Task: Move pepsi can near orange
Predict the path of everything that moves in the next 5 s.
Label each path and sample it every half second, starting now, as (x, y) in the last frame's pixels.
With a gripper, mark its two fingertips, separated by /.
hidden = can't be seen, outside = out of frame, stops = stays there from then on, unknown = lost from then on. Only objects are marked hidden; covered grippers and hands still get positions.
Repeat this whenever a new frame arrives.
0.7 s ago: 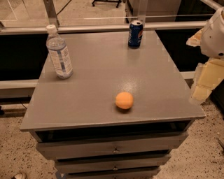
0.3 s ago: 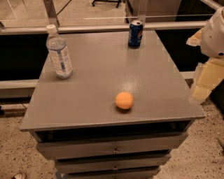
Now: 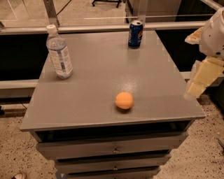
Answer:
blue pepsi can: (135, 34) (135, 34) (135, 34) (135, 34) (135, 34) (135, 34) (135, 34) (135, 34) (139, 32) (143, 33) (145, 43)
robot gripper with yellow fingers: (188, 97)/(186, 40) (171, 74)/(181, 27) (157, 57)/(170, 24) (145, 42)/(156, 25) (138, 37)/(149, 25) (136, 36)/(145, 25) (133, 35)/(140, 25) (129, 33)/(136, 25) (132, 32)/(137, 23) (137, 33)/(142, 23) (139, 45)/(144, 31)

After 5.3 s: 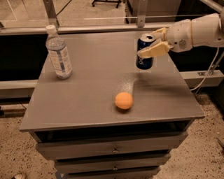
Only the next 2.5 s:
blue pepsi can: (146, 52) (140, 62) (137, 71) (135, 75) (135, 77) (135, 77)
robot gripper with yellow fingers: (139, 54)/(144, 38) (134, 65)/(139, 49) (130, 74)/(135, 57) (128, 79)/(133, 60) (132, 88)/(135, 58) (137, 95)/(138, 55)

